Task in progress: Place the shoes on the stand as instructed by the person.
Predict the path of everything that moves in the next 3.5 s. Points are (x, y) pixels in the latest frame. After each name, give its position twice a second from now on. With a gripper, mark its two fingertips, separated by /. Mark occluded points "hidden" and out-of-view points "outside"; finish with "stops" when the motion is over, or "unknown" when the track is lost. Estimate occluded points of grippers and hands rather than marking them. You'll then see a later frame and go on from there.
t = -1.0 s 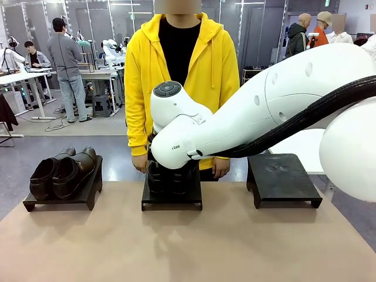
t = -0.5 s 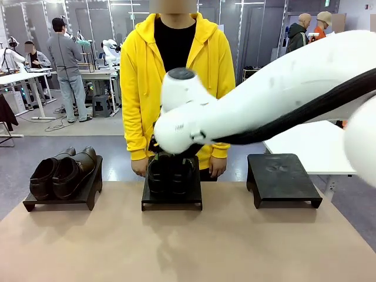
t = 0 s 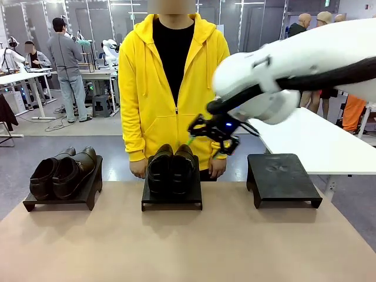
robot's right gripper: (212, 158)/(189, 144) (254, 182)/(240, 158) (256, 187)/(243, 162) (260, 184)/(249, 159) (344, 191)/(351, 160) outside stops

